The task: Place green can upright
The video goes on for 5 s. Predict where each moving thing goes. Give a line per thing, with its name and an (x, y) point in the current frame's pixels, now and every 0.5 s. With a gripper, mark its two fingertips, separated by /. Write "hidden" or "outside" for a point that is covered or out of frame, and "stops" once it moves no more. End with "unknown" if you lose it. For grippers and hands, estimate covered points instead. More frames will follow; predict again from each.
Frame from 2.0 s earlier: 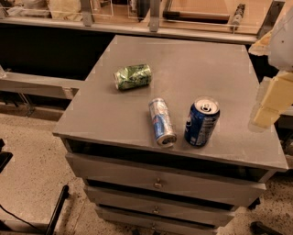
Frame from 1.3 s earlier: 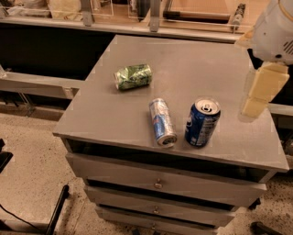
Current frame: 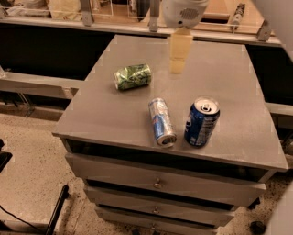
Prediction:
green can: (133, 77) (133, 77) (133, 77) (133, 77) (133, 77) (133, 77) (133, 77) (136, 75) (136, 68) (136, 60) (135, 55)
robot gripper: (175, 77)/(157, 30) (156, 84)/(140, 39) (142, 95)/(130, 50) (130, 102)/(121, 59) (126, 104)/(117, 61) (124, 102)/(117, 65) (122, 99)/(118, 74) (121, 92)/(119, 74) (118, 82)/(118, 63) (116, 72)/(118, 53) (111, 62)/(115, 45)

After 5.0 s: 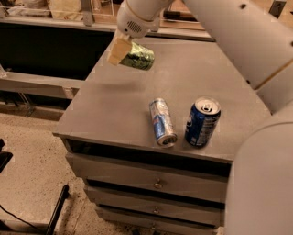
green can: (135, 55) (136, 56) (147, 54) (147, 51) (148, 42) (150, 47) (153, 54) (156, 61) (159, 66) (161, 68) (161, 68)
robot gripper: (111, 62)/(115, 45) (111, 58)/(117, 42) (123, 53)/(129, 37) (124, 48)/(130, 33) (127, 35)/(133, 22) (133, 35)/(139, 24) (140, 40)/(144, 31) (144, 46)/(149, 38) (148, 50)/(152, 43) (149, 53)/(155, 45) (149, 47)/(158, 34)

